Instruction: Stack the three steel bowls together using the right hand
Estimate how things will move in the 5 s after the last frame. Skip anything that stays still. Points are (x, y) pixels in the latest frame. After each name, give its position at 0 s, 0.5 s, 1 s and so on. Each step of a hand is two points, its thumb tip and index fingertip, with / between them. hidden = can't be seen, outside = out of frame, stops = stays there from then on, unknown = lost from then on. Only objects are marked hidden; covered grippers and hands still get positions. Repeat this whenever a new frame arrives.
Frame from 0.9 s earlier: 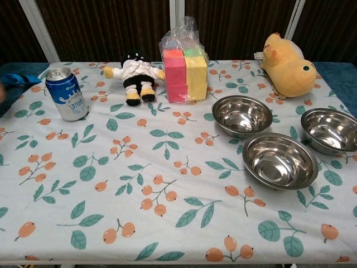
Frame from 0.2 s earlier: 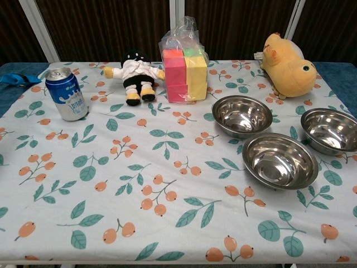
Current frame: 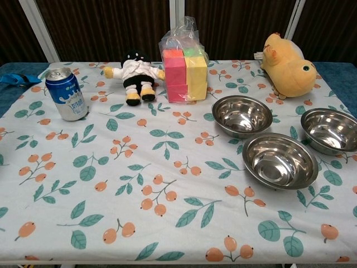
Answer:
steel bowl: (331, 131) (331, 131) (331, 131) (333, 128) (331, 115) (290, 91) (259, 106) (239, 116) stops
right robot hand: outside (356, 144)/(351, 126) (351, 157)/(346, 141) (340, 152)/(345, 146) (330, 140)/(340, 135) (290, 117)/(299, 109) (275, 124)/(268, 104) (269, 121)/(251, 92) (327, 154)/(305, 122) (322, 193)/(302, 164) (300, 191)/(295, 172)

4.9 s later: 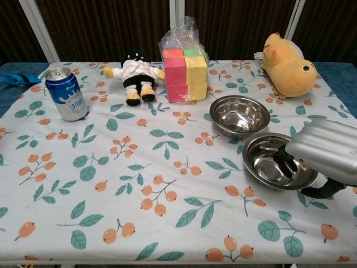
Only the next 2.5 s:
steel bowl: (280, 161) (283, 155) (282, 126) (257, 117) (237, 111) (238, 113)
right robot hand: (302, 192)/(295, 171) (292, 186)/(297, 178) (286, 159)/(293, 153) (265, 141)/(263, 125) (264, 121)/(249, 93) (322, 103)/(294, 54)

